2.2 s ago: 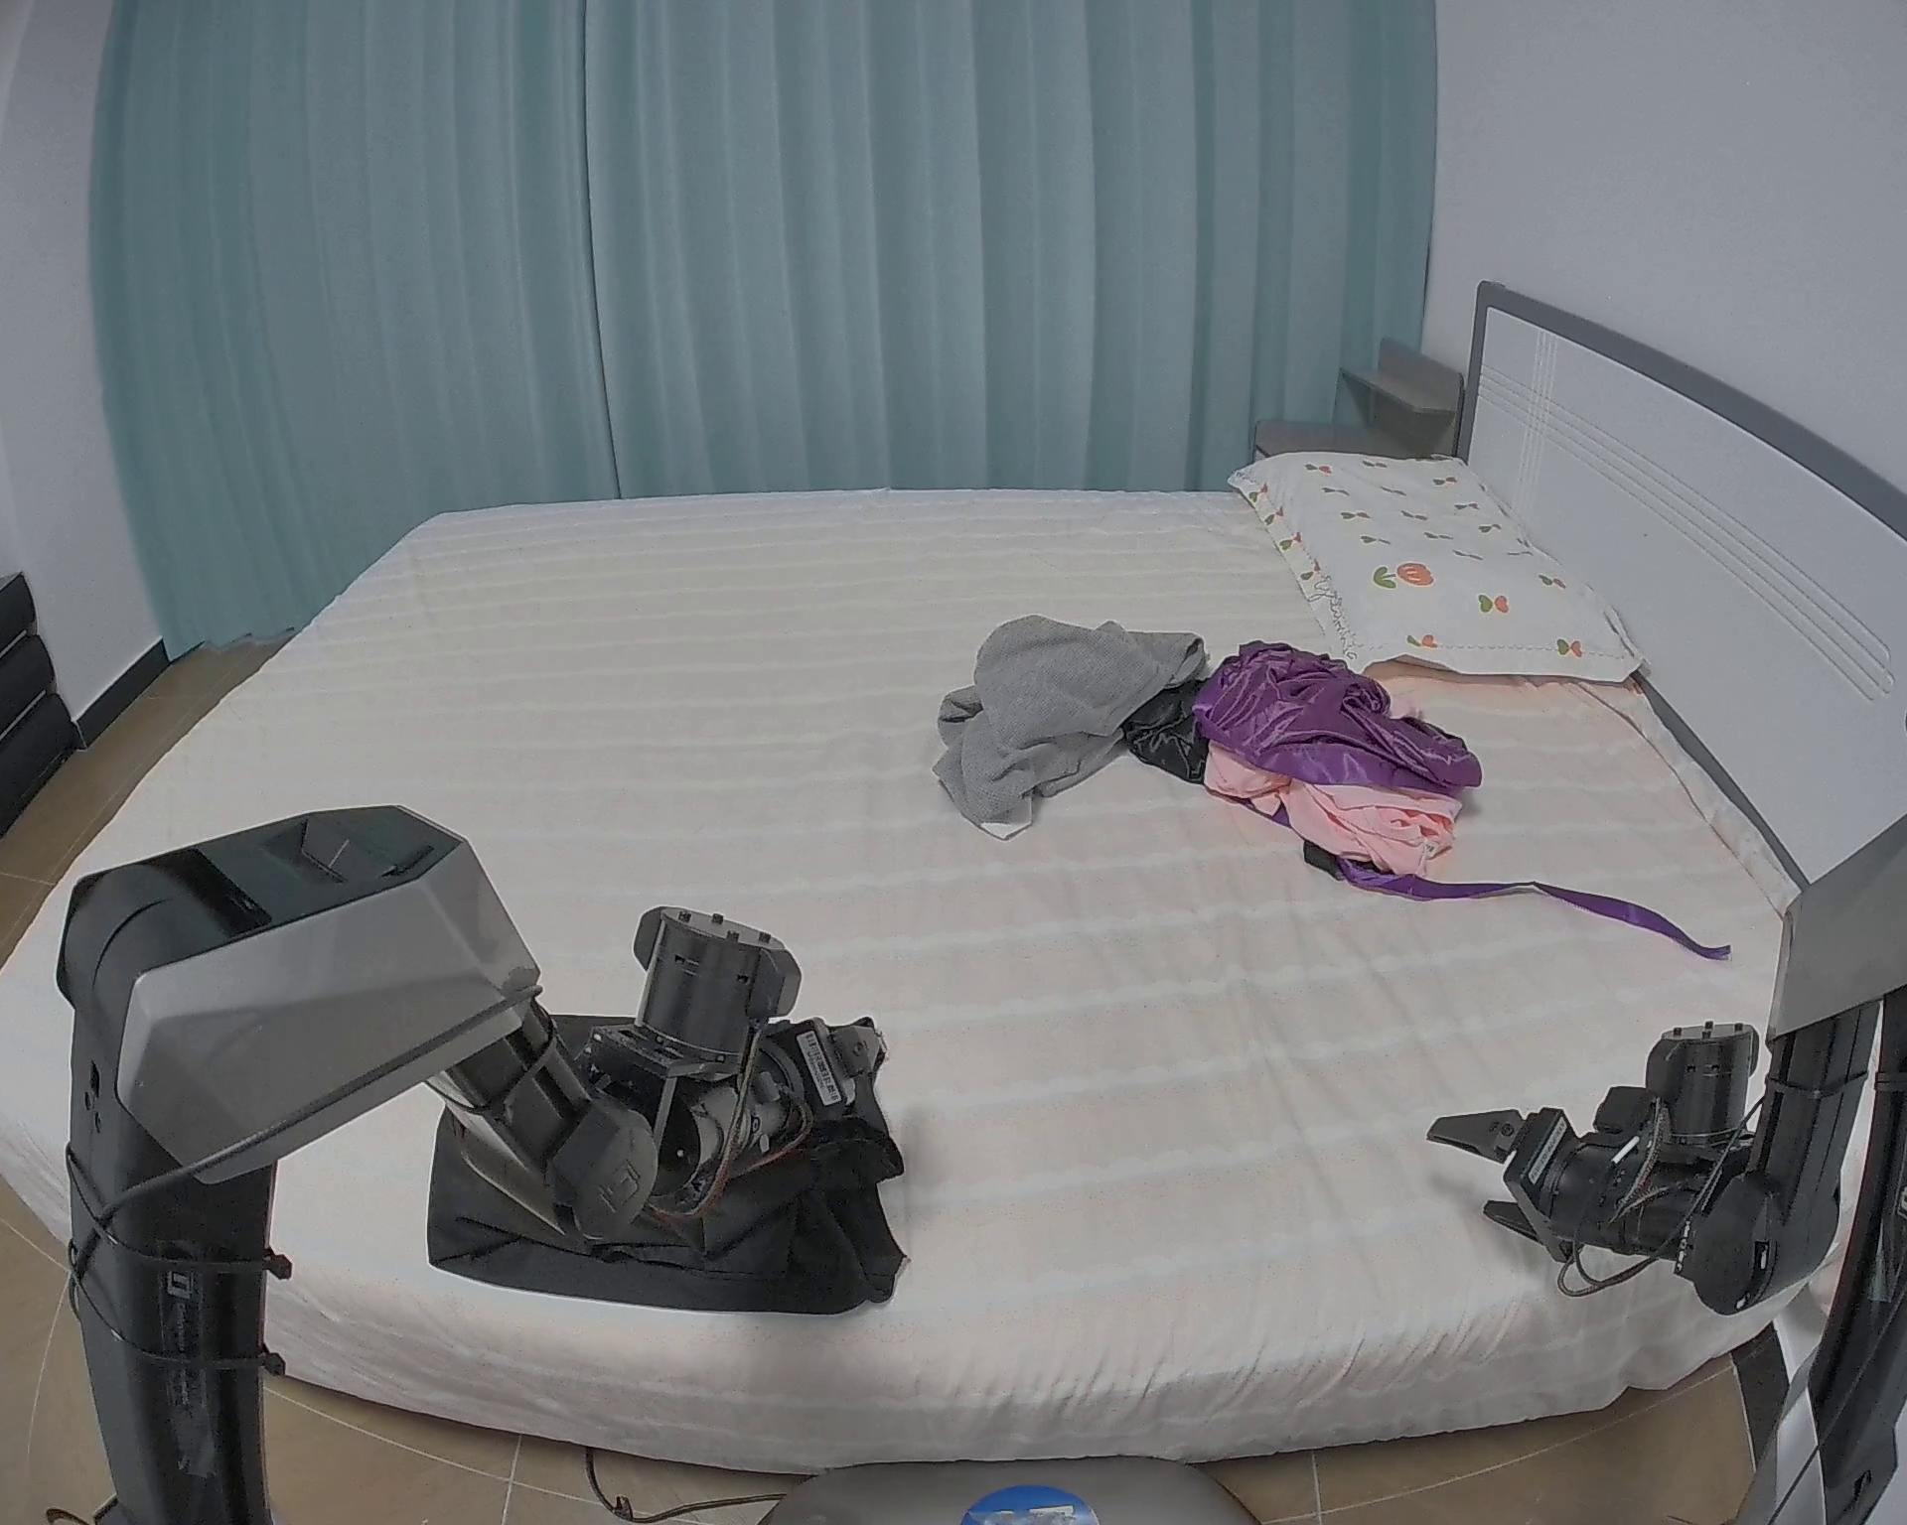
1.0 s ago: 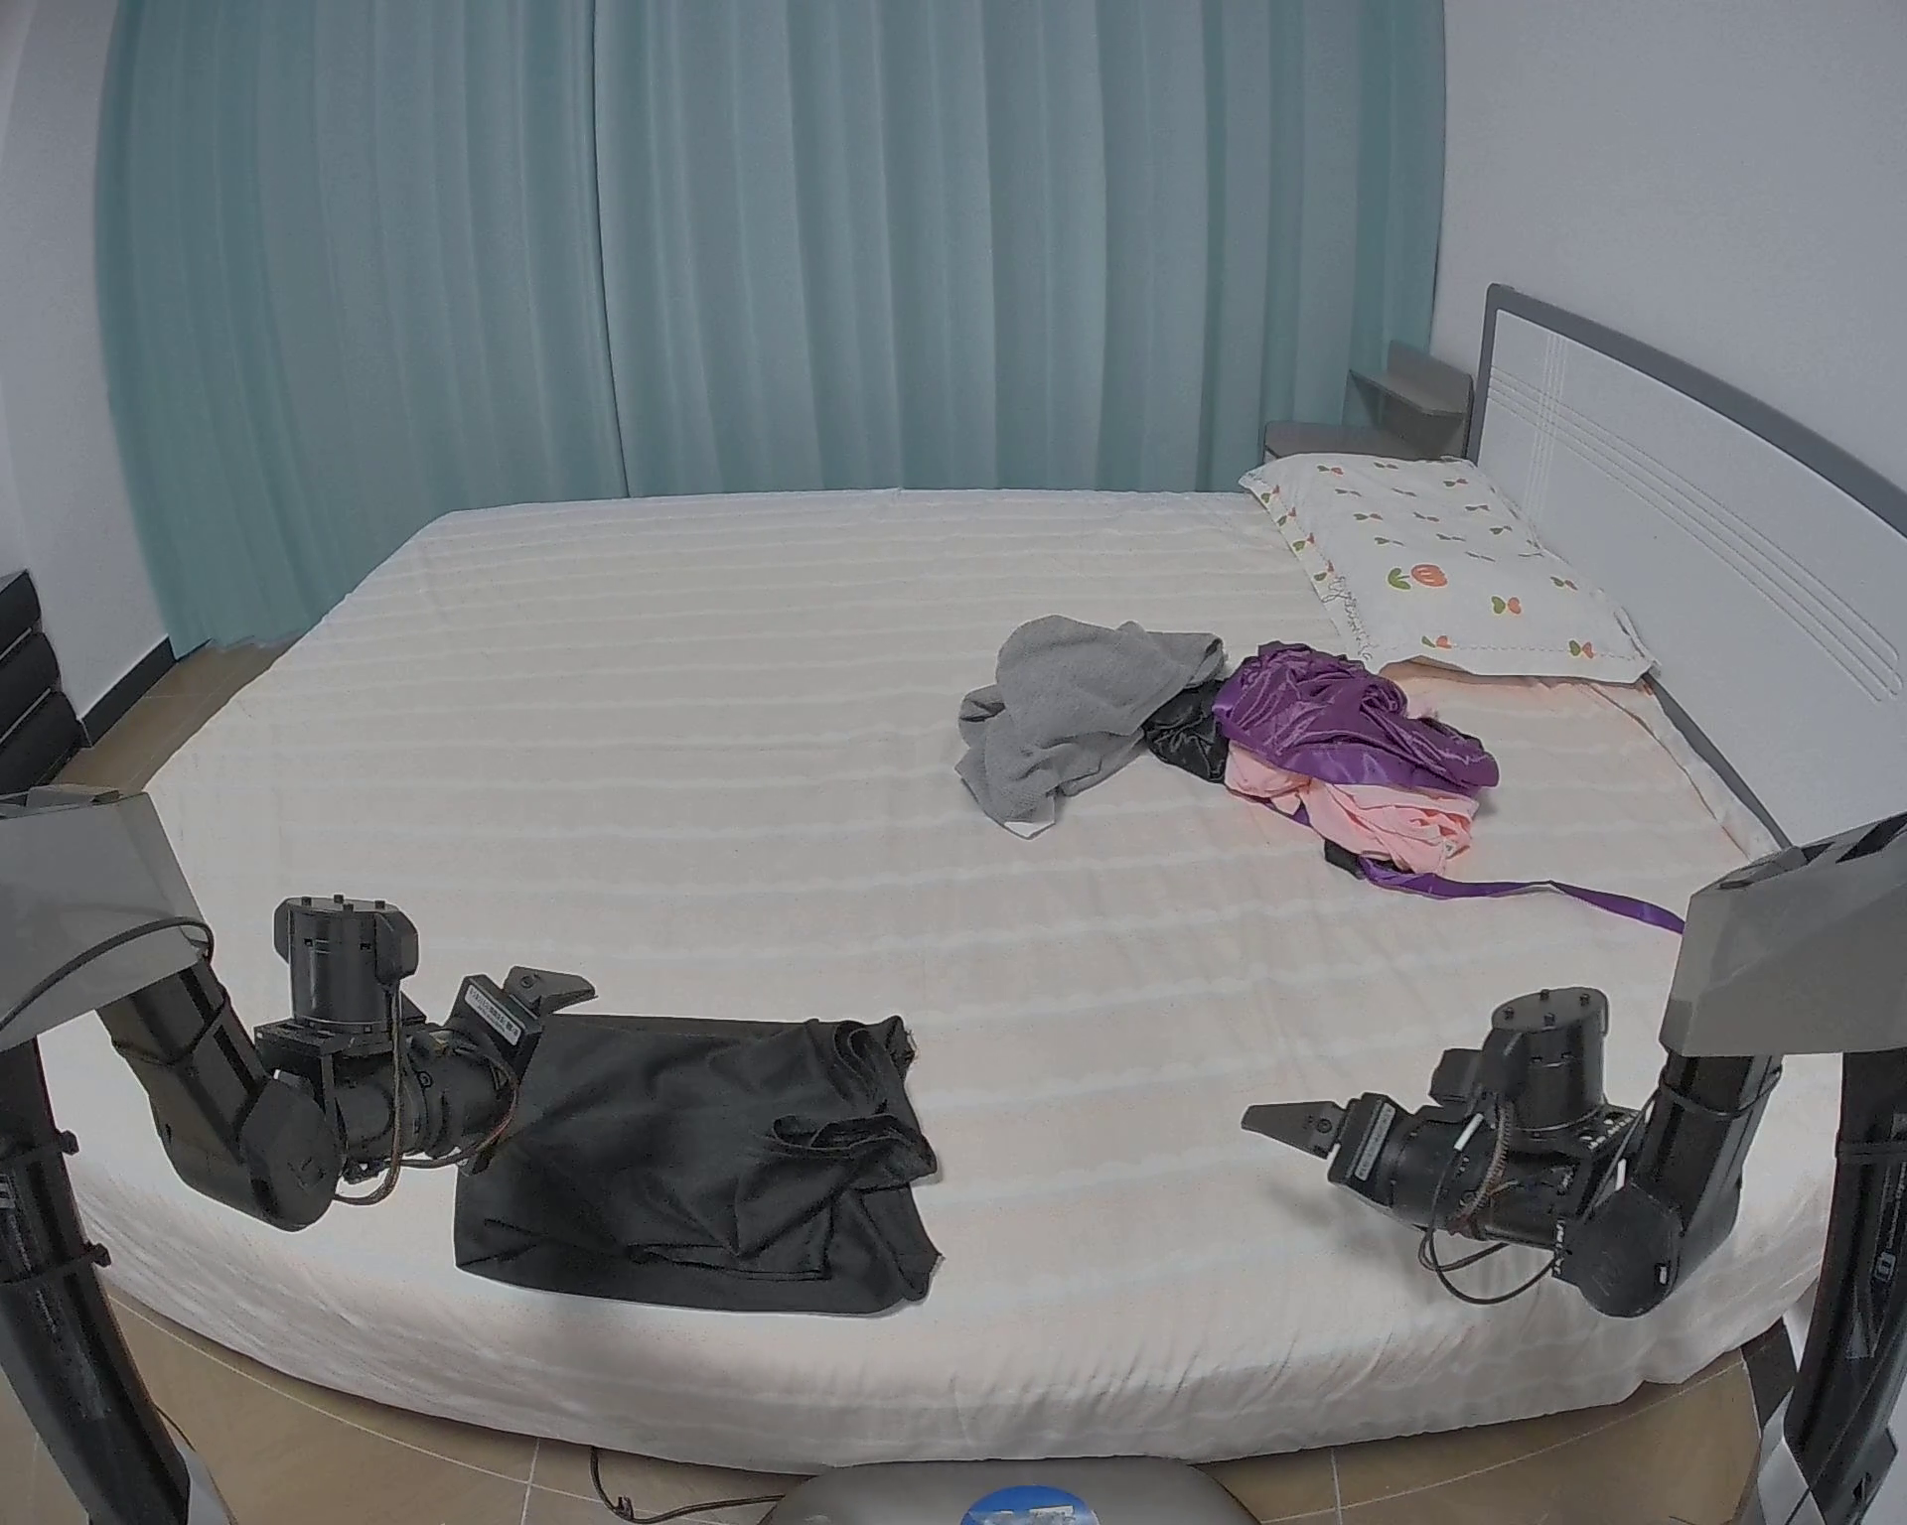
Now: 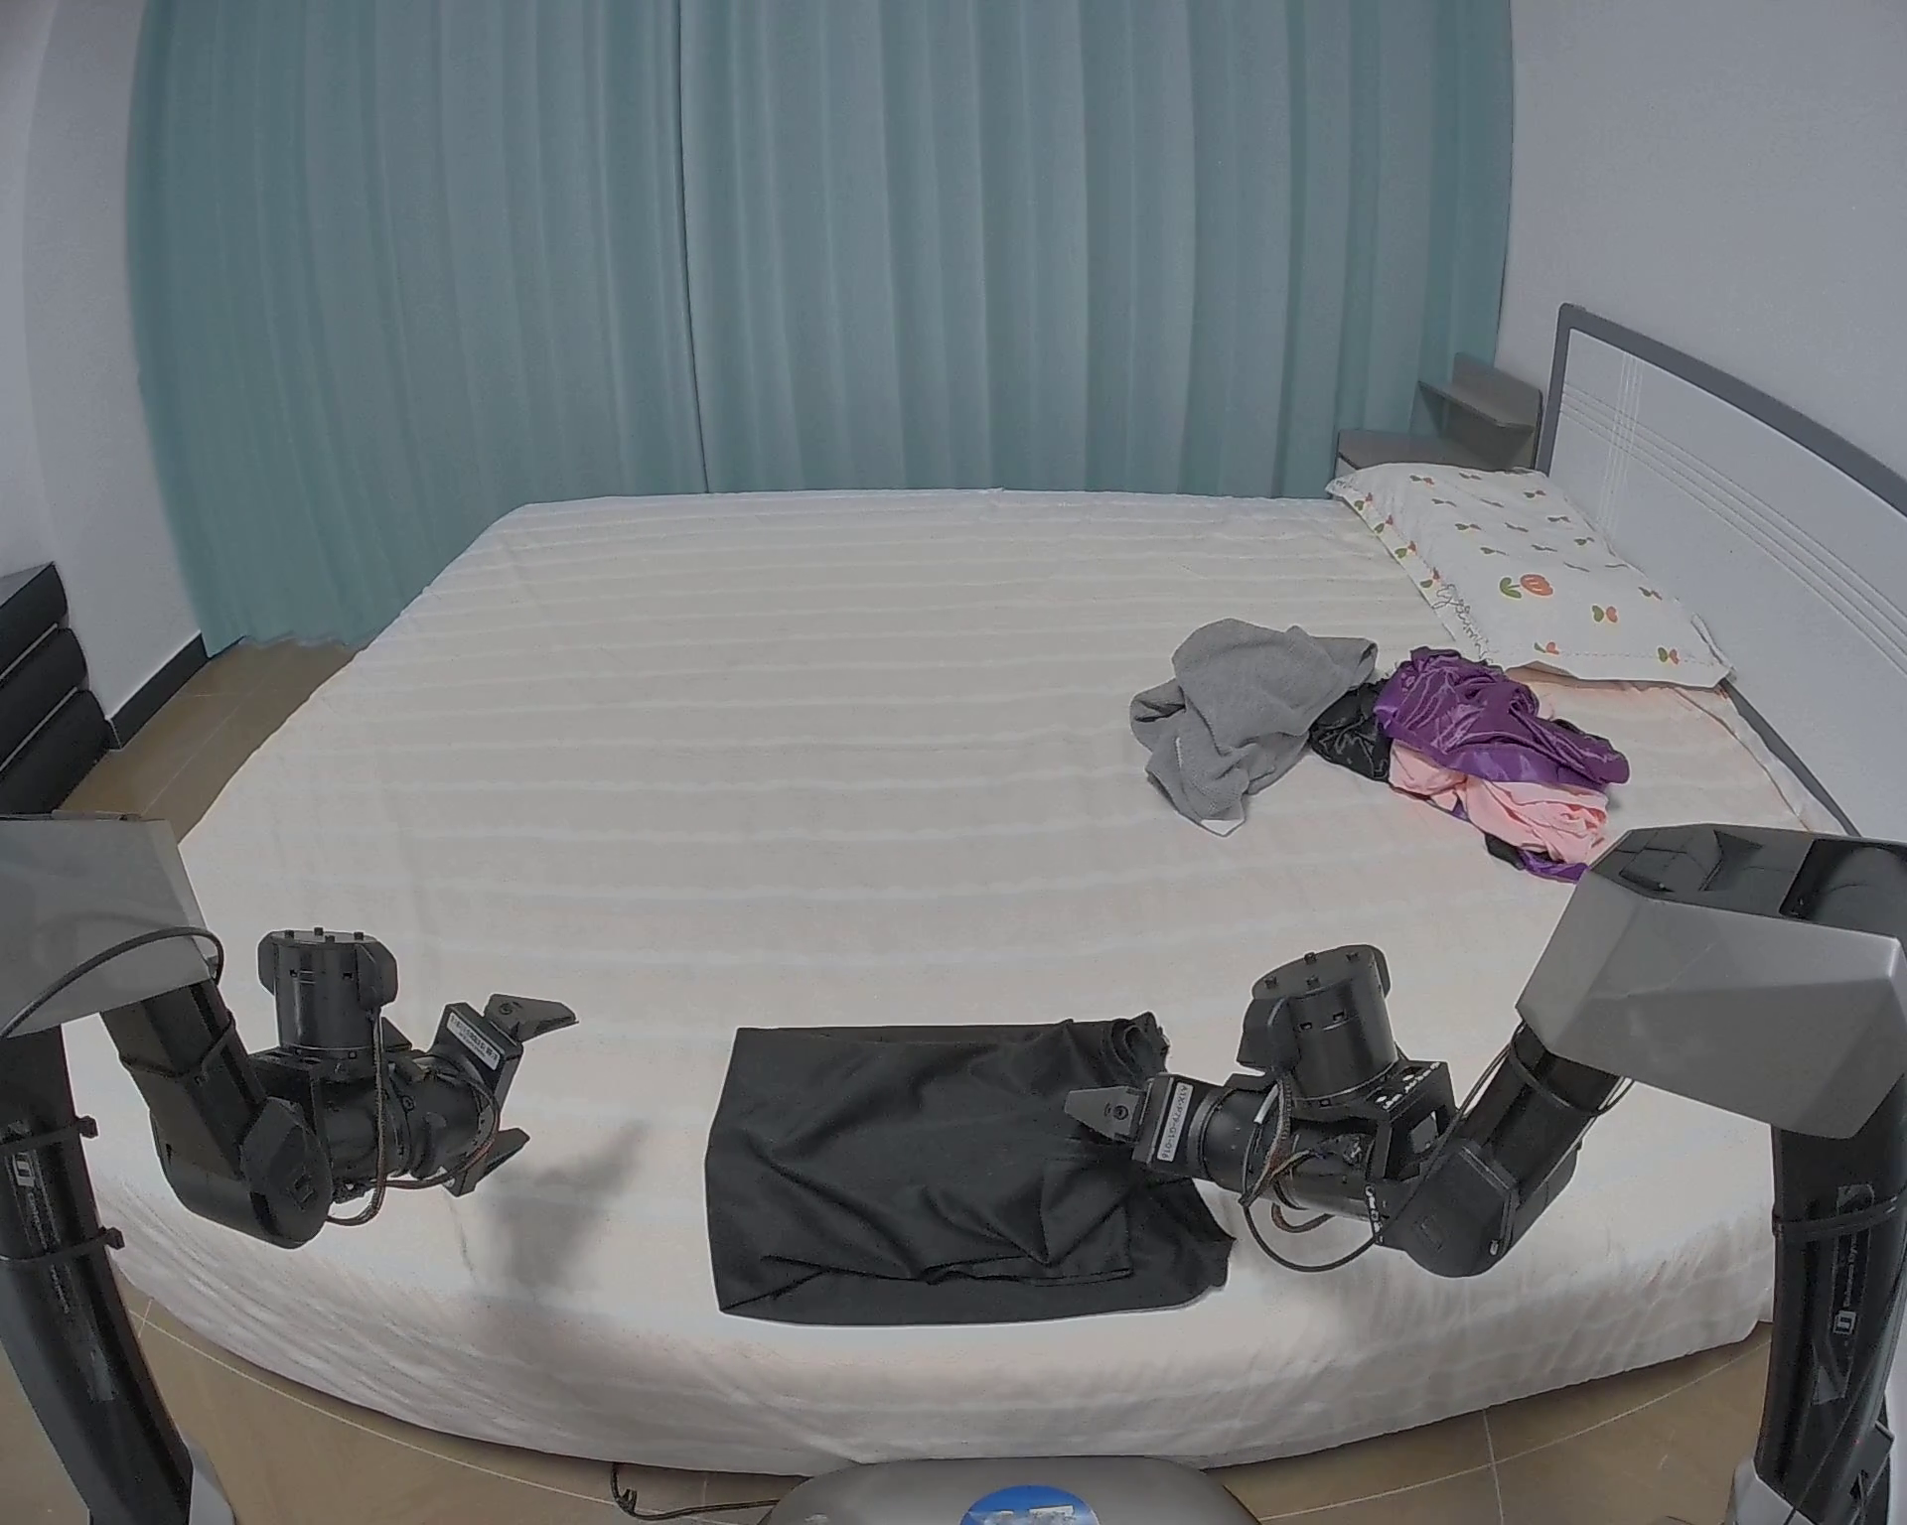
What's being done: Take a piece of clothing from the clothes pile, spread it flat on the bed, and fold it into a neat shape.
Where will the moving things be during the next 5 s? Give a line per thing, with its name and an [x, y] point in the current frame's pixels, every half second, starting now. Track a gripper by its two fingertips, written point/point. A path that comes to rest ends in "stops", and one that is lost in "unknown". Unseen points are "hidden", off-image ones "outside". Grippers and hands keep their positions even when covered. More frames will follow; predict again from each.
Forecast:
black garment: [957, 1173] [983, 1197] stops
robot's right gripper: [1081, 1101]/[1199, 1131] [1099, 1134]/[1222, 1152] [1163, 1195]/[1291, 1189] [1231, 1180]/[1346, 1164] [1133, 1188]/[1241, 1189] [1150, 1231]/[1194, 1230] [1226, 1229]/[1232, 1228] [1207, 1242]/[1272, 1228] [1140, 1046]/[1238, 1073] [1094, 1020]/[1187, 1056] [1165, 1039]/[1169, 1041]

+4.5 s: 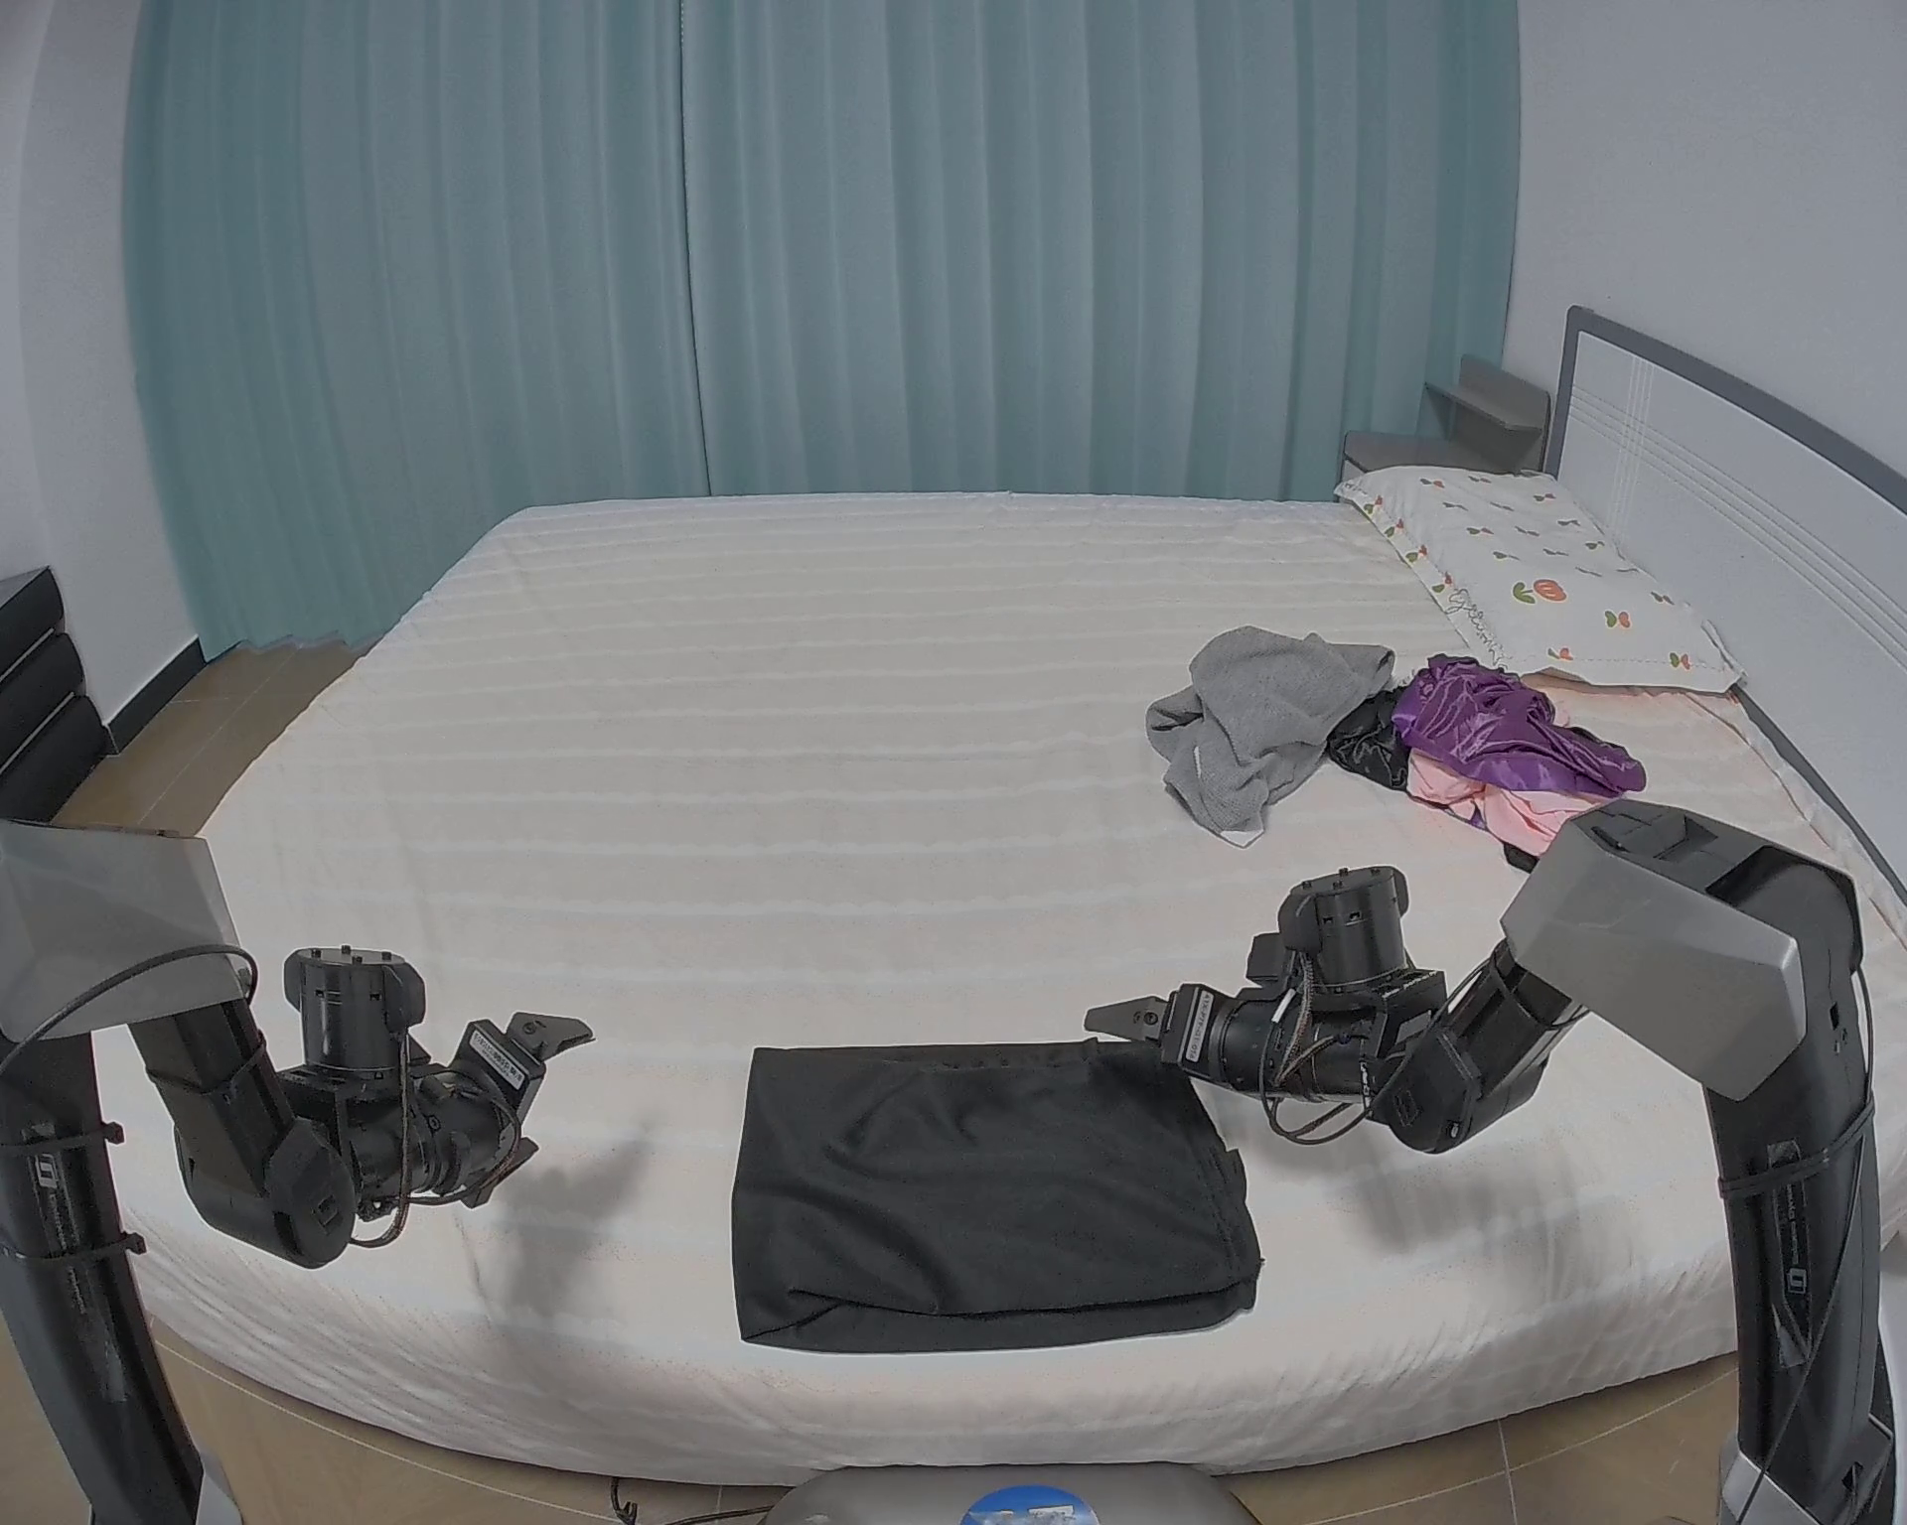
robot's right gripper: [1094, 1020]/[1187, 1056] [1165, 1039]/[1169, 1041] [1190, 1020]/[1195, 1023] [1211, 1019]/[1215, 1021] [1225, 1027]/[1230, 1030] [1182, 972]/[1270, 1028] [1204, 1111]/[1293, 1163] [1170, 1203]/[1271, 1226] [1234, 1227]/[1239, 1228] [1267, 1238]/[1273, 1239] [1229, 1241]/[1318, 1246]

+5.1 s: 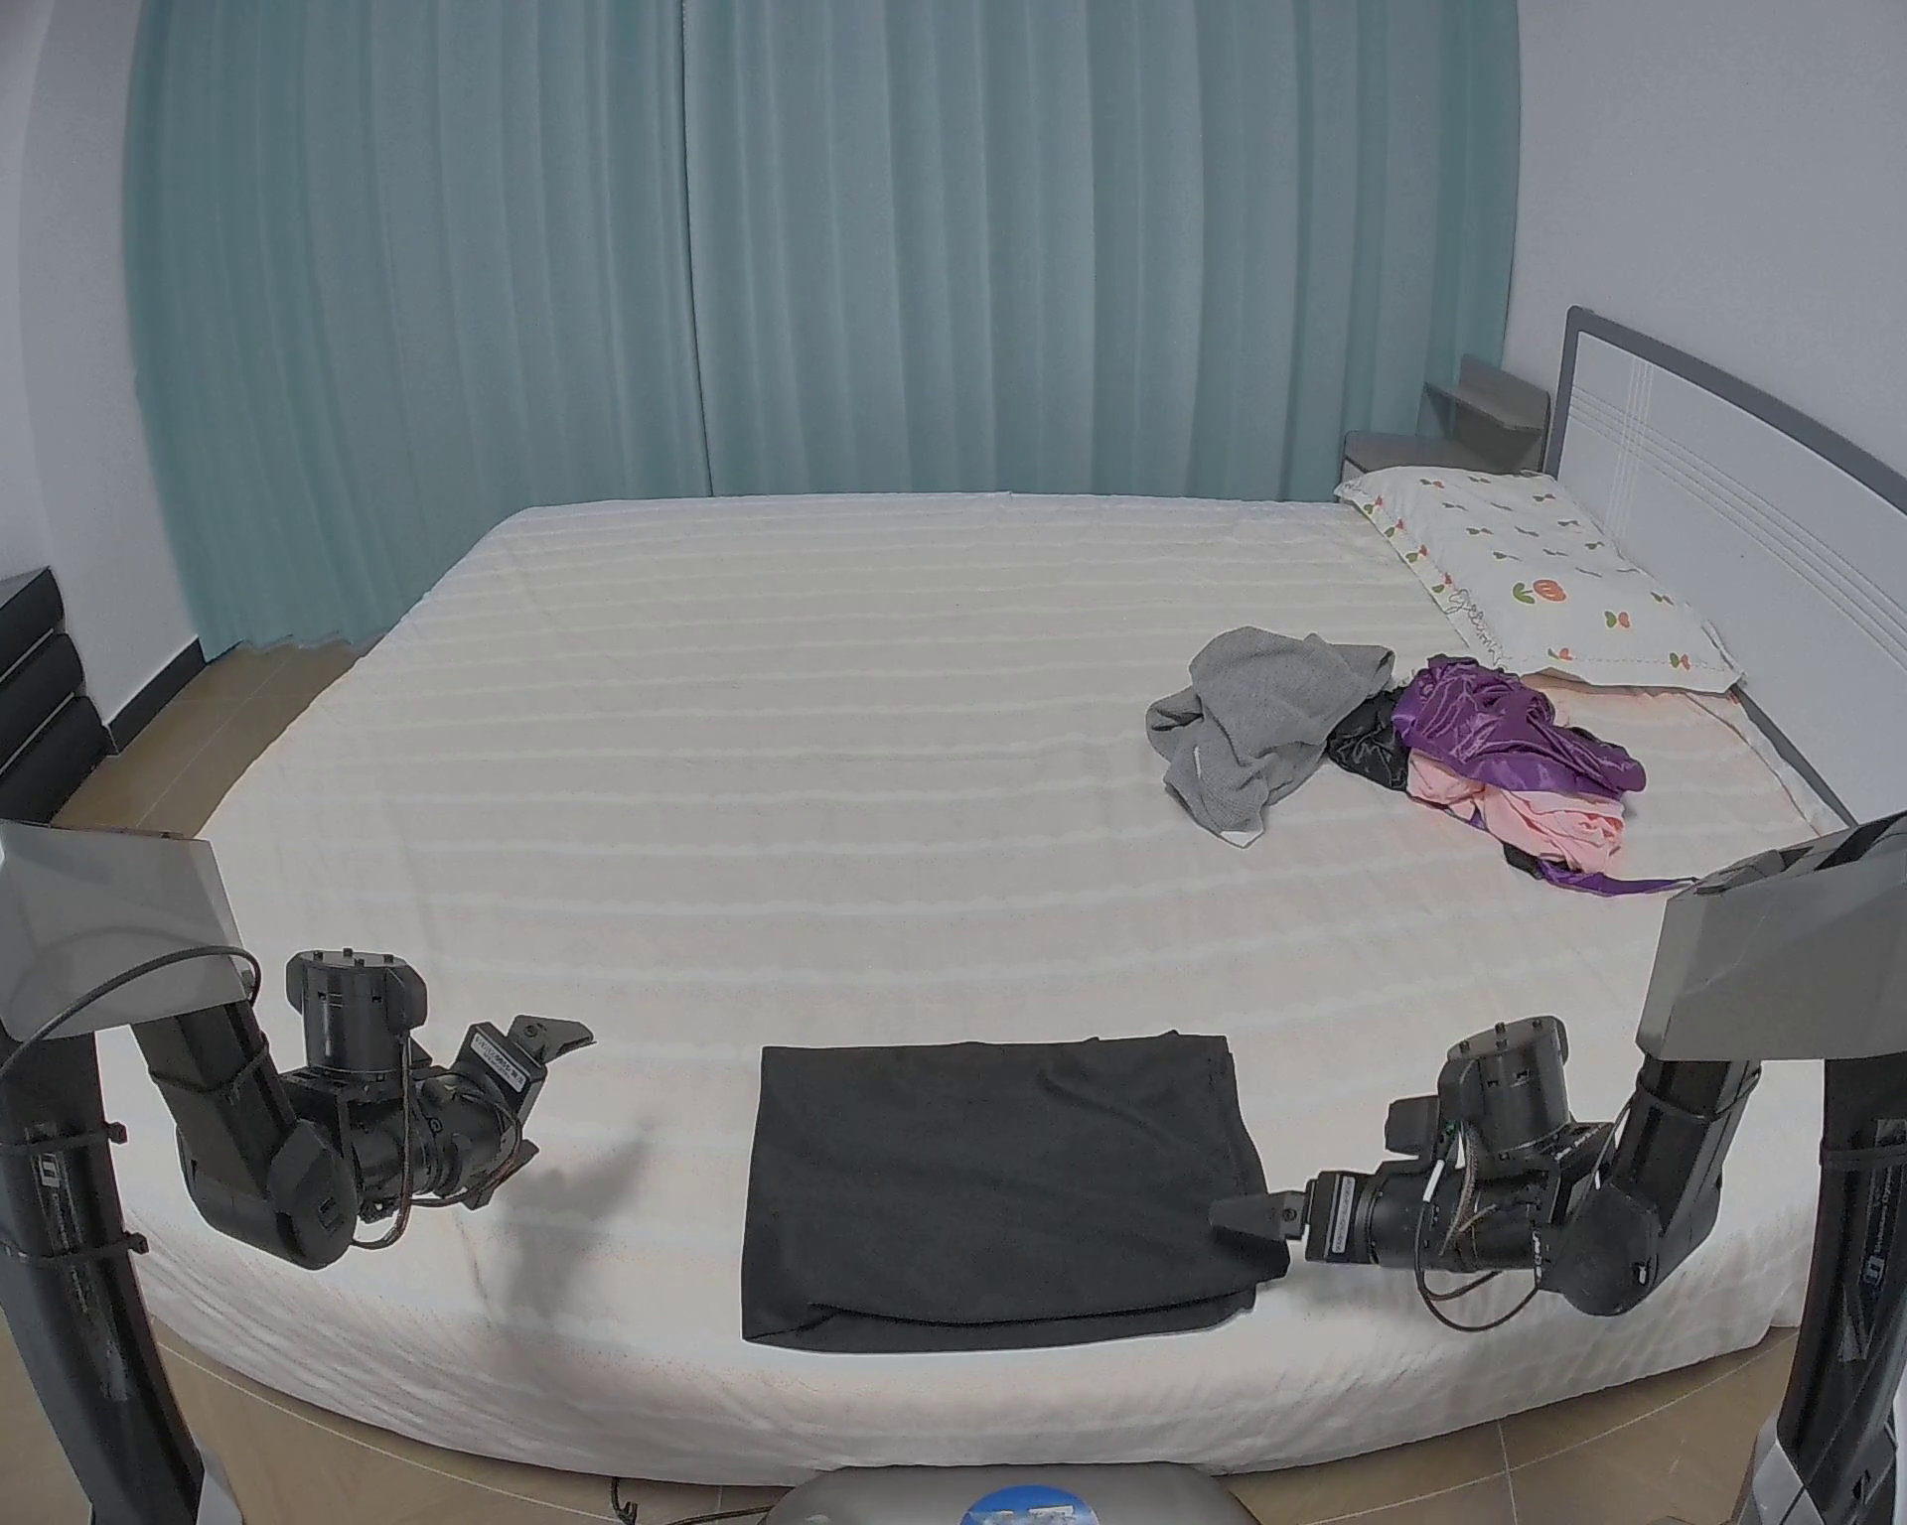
black garment: [1007, 1194] [1007, 1194] [1007, 1194] [1007, 1193] [1008, 1191] [1010, 1191] [1010, 1191] [1008, 1173] [998, 1158] [934, 1156] [875, 1163]
robot's left gripper: [532, 1145]/[586, 1039] [533, 1145]/[586, 1039] [532, 1145]/[586, 1039] [532, 1145]/[586, 1039] [532, 1146]/[587, 1040] [533, 1146]/[587, 1040] [531, 1148]/[585, 1041] [555, 1156]/[609, 1047] [581, 1162]/[639, 1055] [597, 1157]/[657, 1051] [600, 1144]/[690, 1074]
robot's right gripper: [1217, 1212]/[1317, 1223] [1178, 1023]/[1265, 1069] [1165, 997]/[1233, 1046] [1206, 1029]/[1211, 1033] [1224, 1023]/[1229, 1026] [1233, 1027]/[1238, 1030] [1196, 995]/[1276, 1054] [1222, 998]/[1305, 1065] [1259, 985]/[1322, 1071] [1248, 1013]/[1312, 1097] [1232, 1024]/[1299, 1106]

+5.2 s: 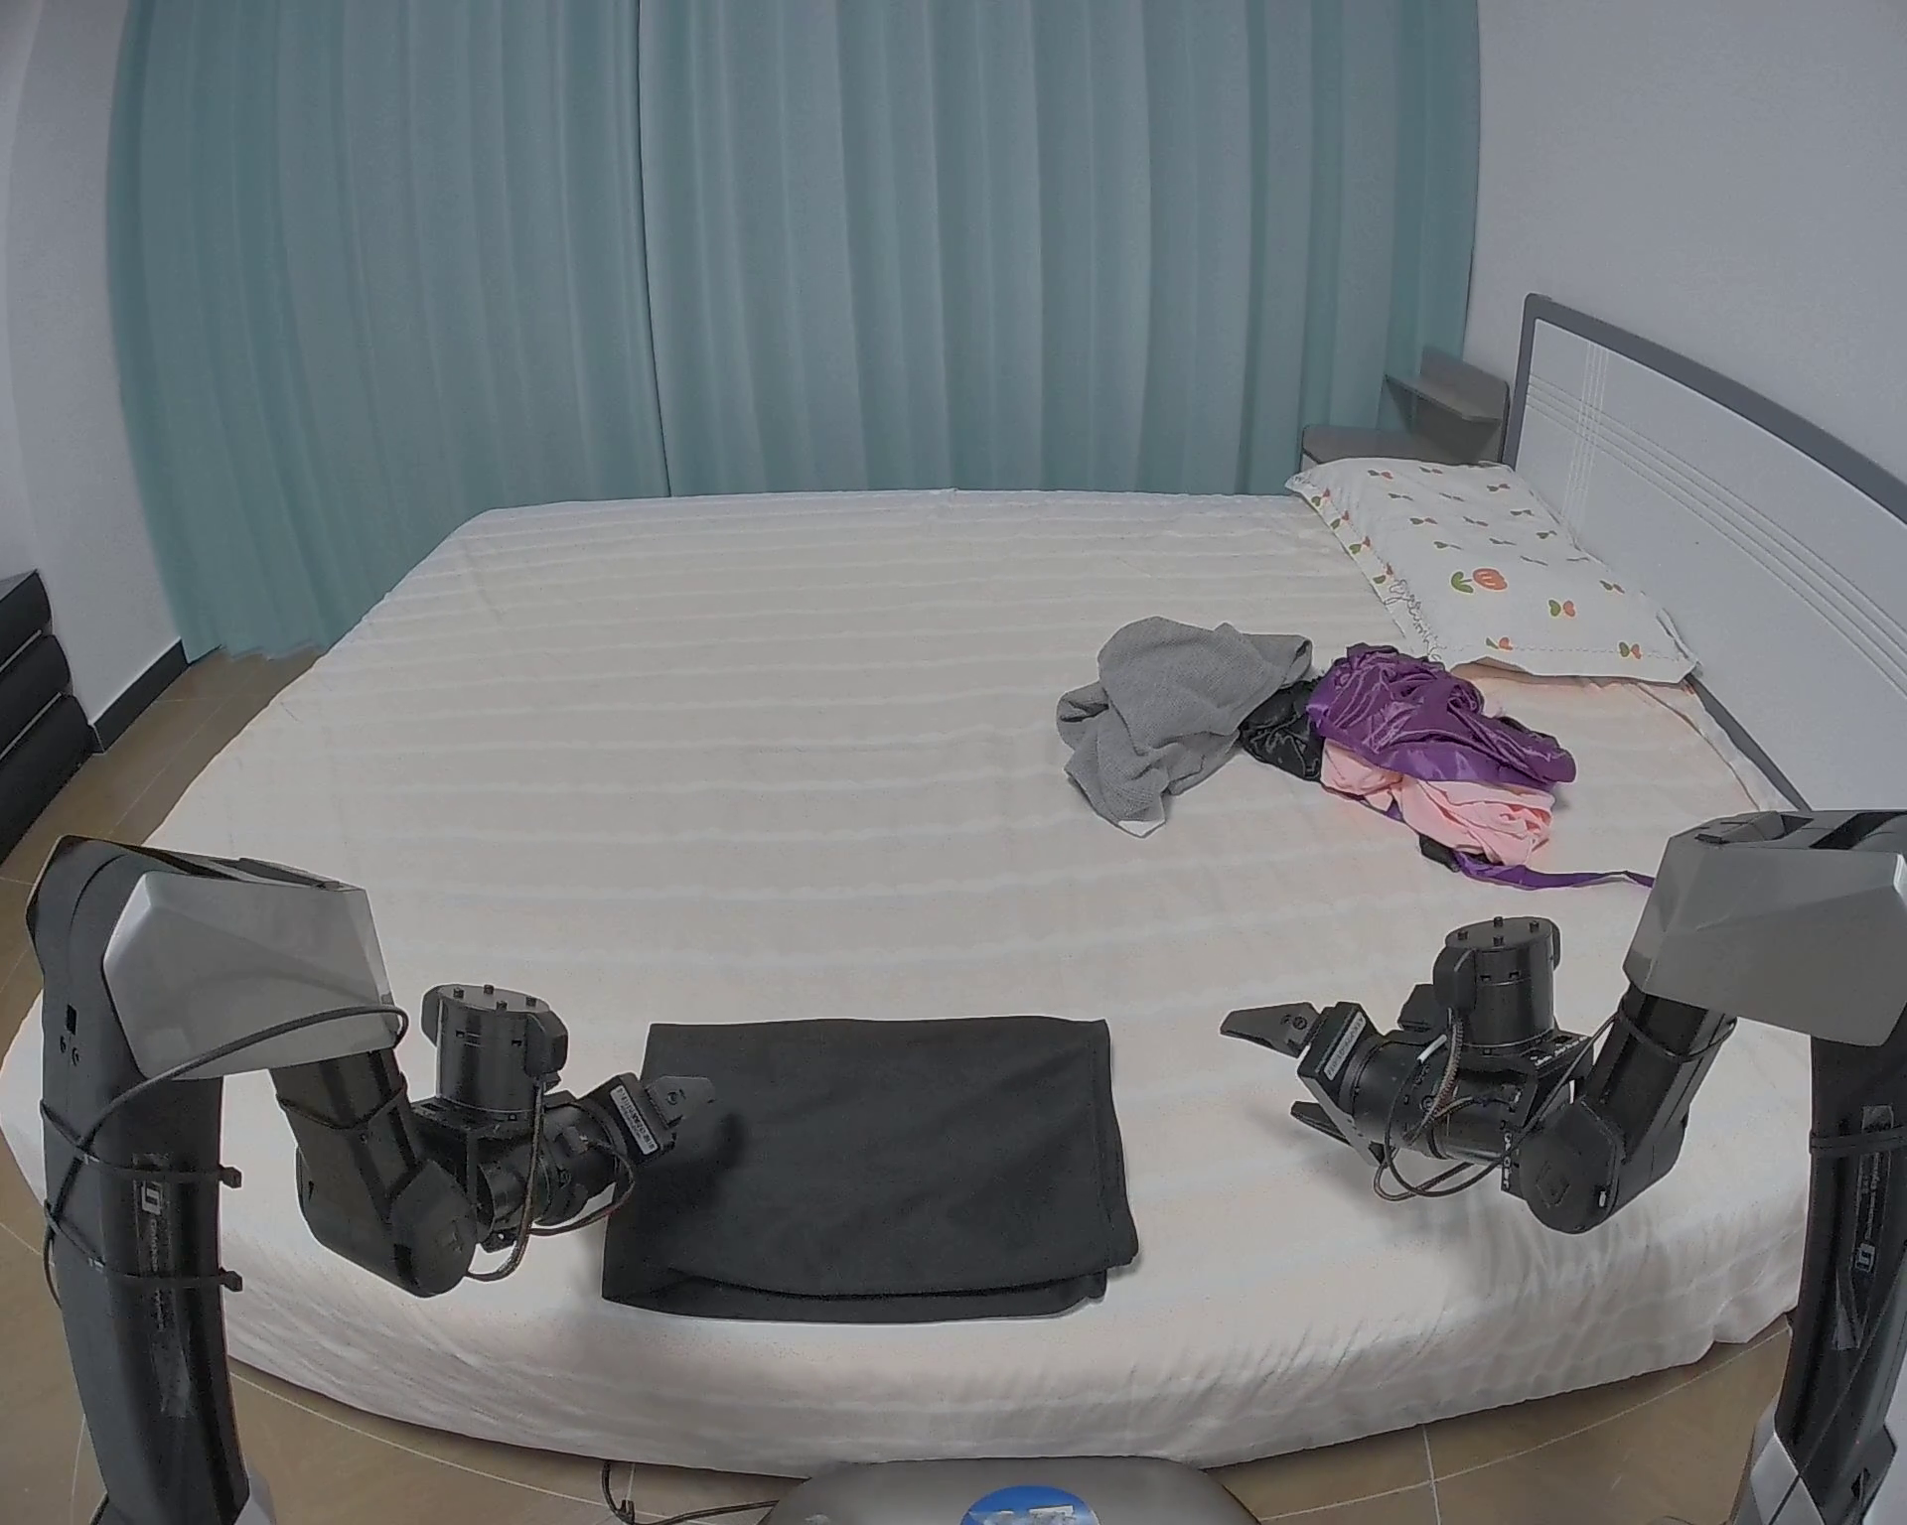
robot's left gripper: [605, 1149]/[703, 1091] [629, 1155]/[707, 1113] [664, 1136]/[670, 1132] [658, 1133]/[665, 1128] [654, 1120]/[660, 1114] [631, 1124]/[637, 1119] [614, 1122]/[620, 1117] [608, 1129]/[614, 1124] [616, 1147]/[622, 1142] [611, 1161]/[636, 1139] [567, 1177]/[654, 1097]

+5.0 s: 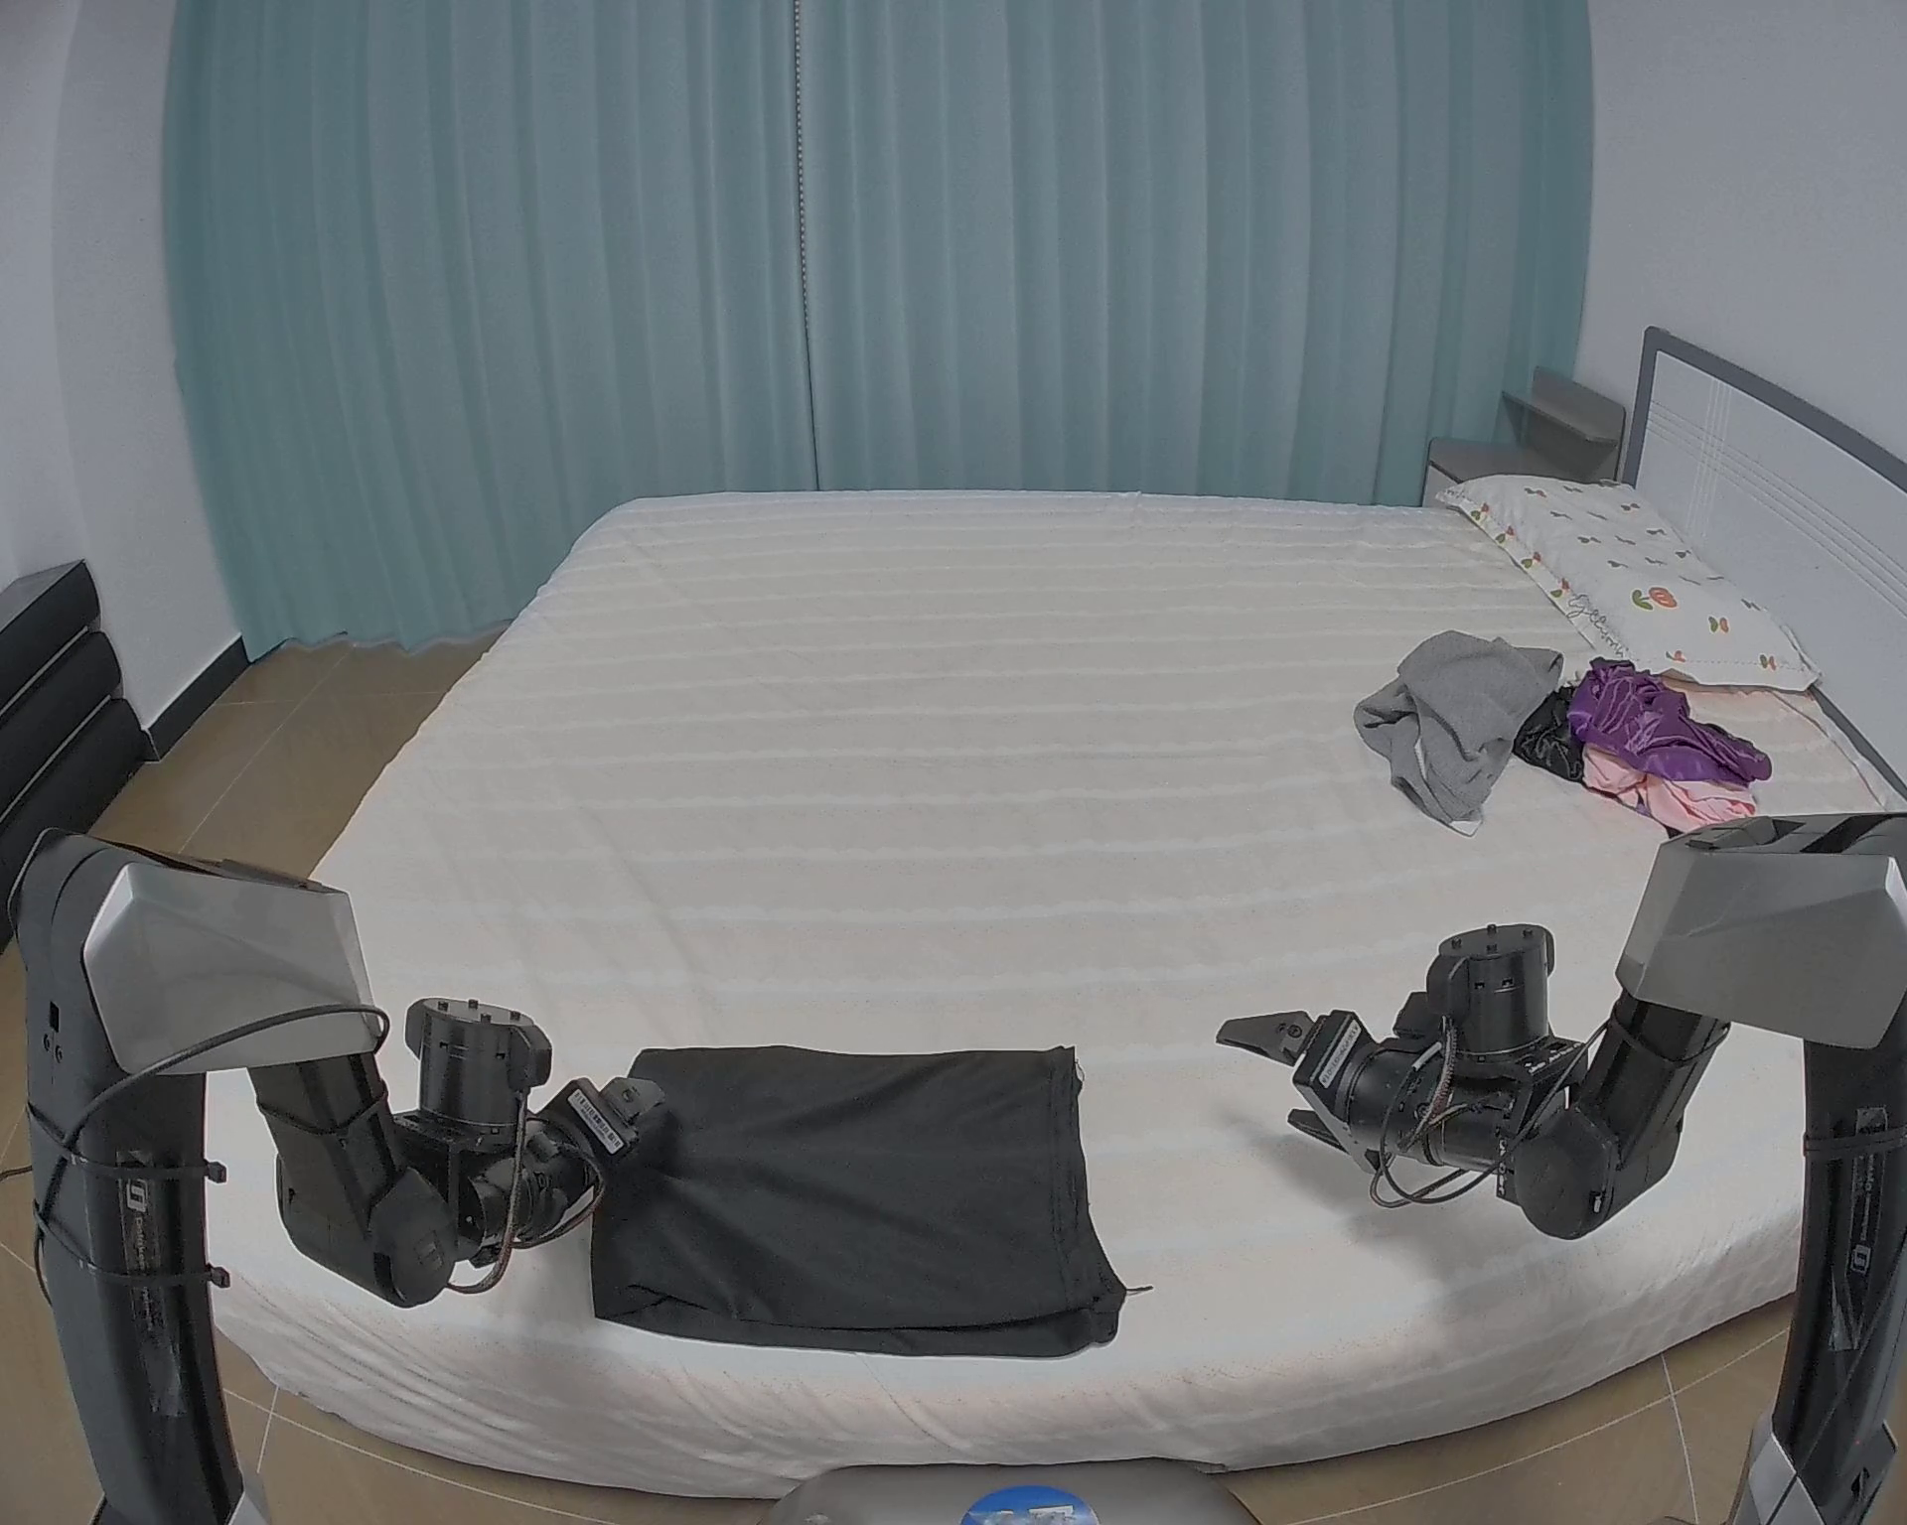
robot's left gripper: [567, 1177]/[654, 1097] [572, 1155]/[653, 1068] [500, 1029]/[585, 933] [330, 886]/[416, 770] [84, 909]/[163, 821] outside outside outside outside/[36, 1196] [32, 1231]/[155, 1283] [83, 1253]/[210, 1329]
robot's right gripper: [1225, 1034]/[1294, 1115] [1228, 1037]/[1296, 1118] [1274, 952]/[1347, 1040] [1488, 874]/[1571, 941] [1709, 1038]/[1793, 1037] [1832, 1226]/outside outside outside [1886, 1196]/outside [1772, 1302]/[1877, 1231] [1779, 1294]/[1883, 1223]

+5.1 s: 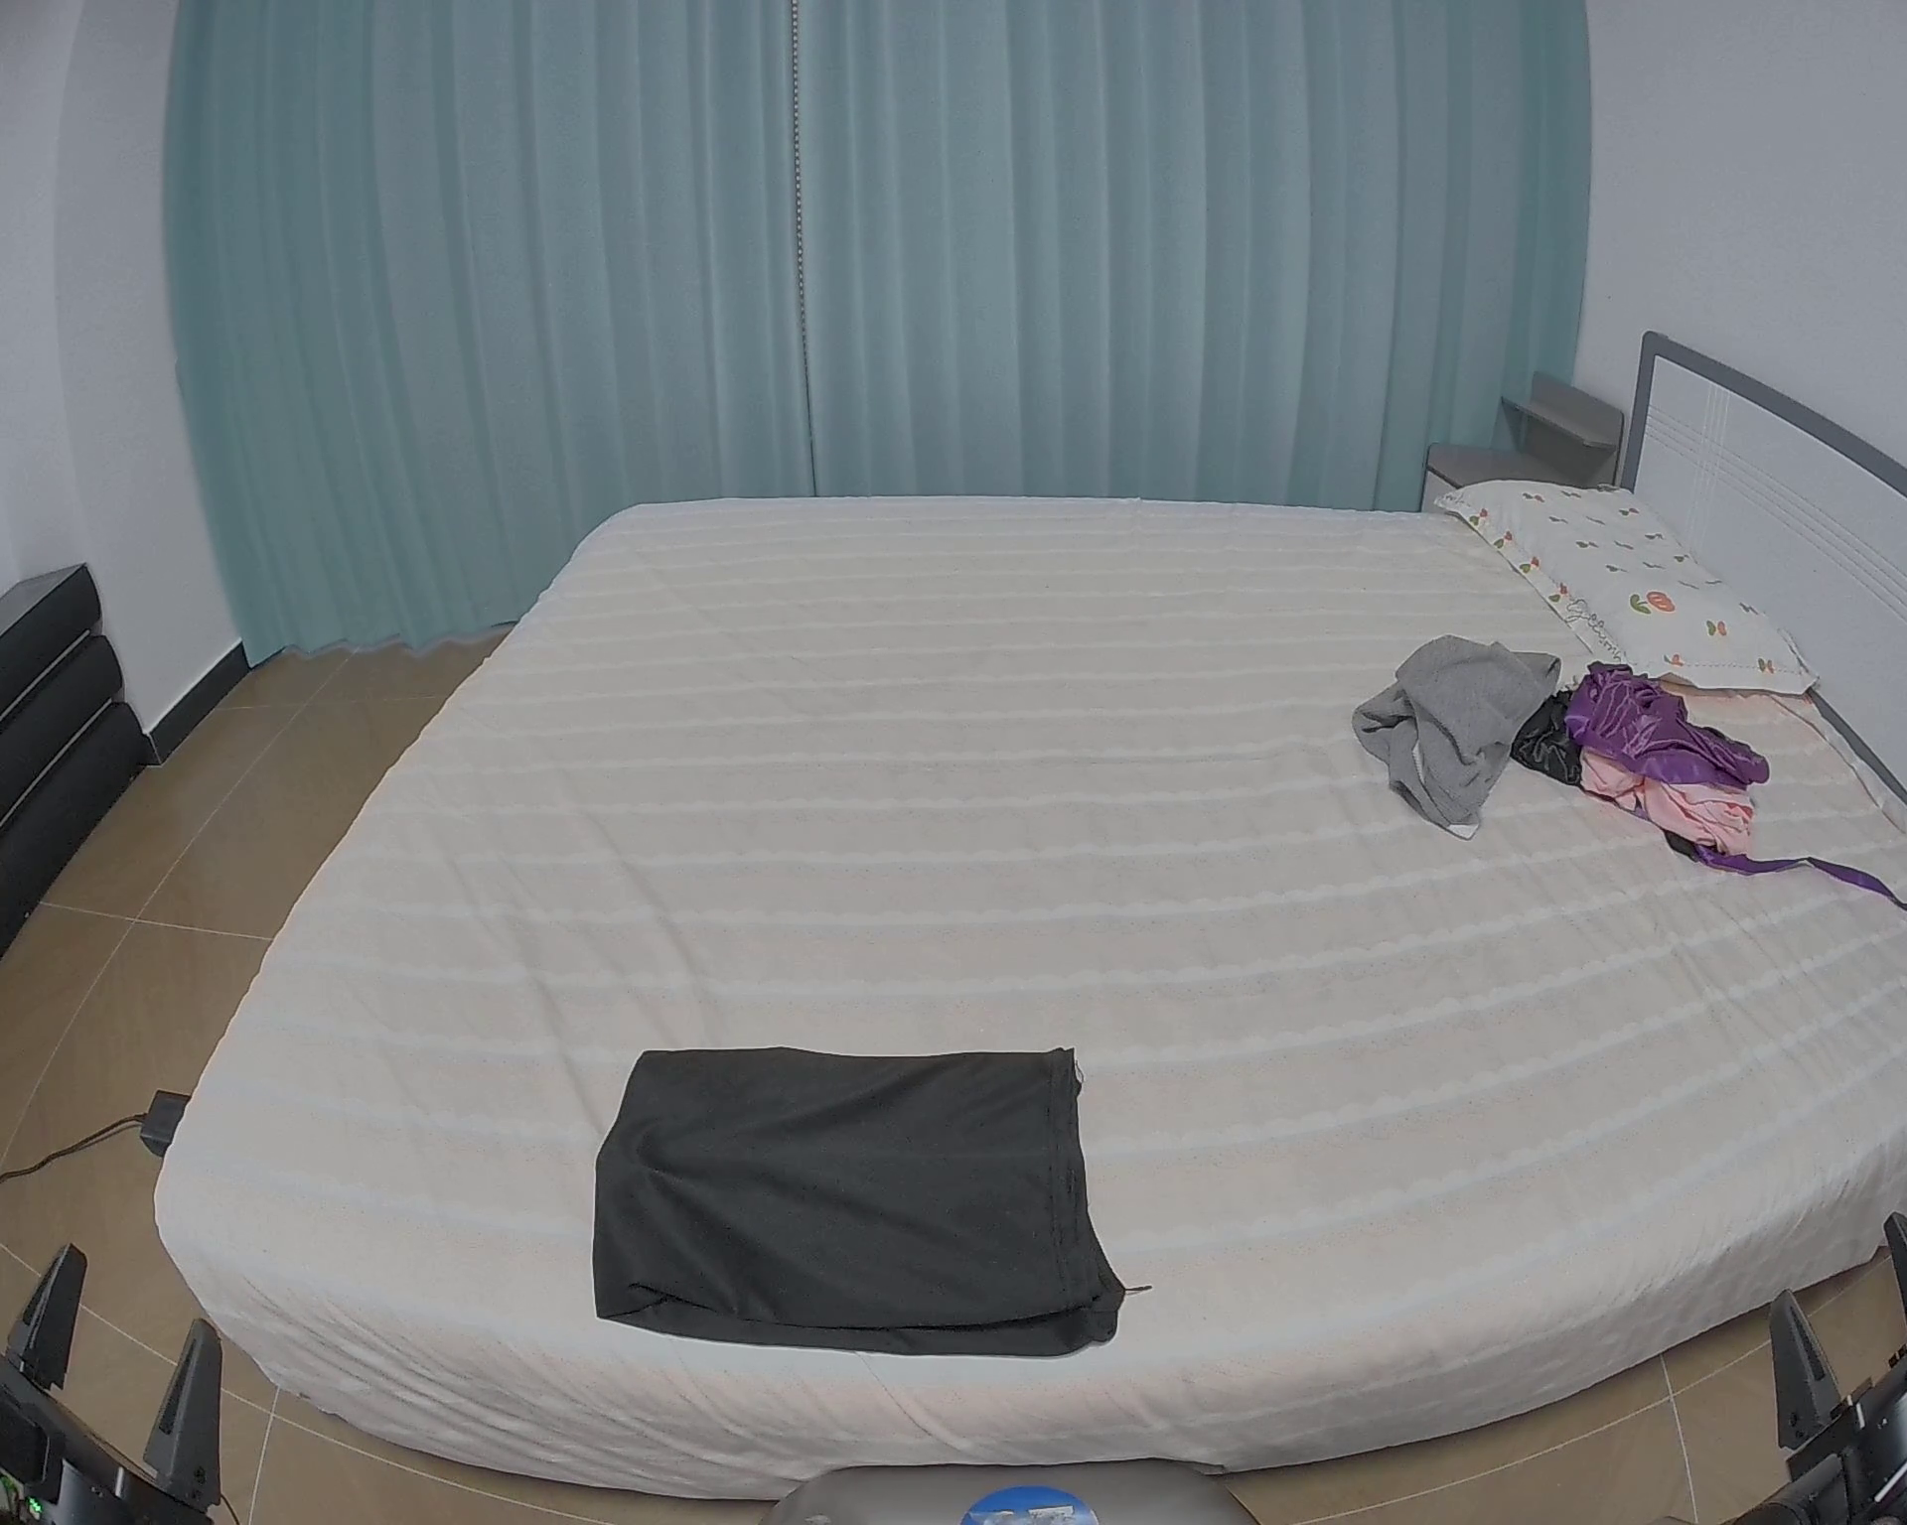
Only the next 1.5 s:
robot's left gripper: [83, 1254]/[207, 1327] [63, 1258]/[175, 1299] [98, 1271]/[235, 1350] [97, 1271]/[233, 1348]

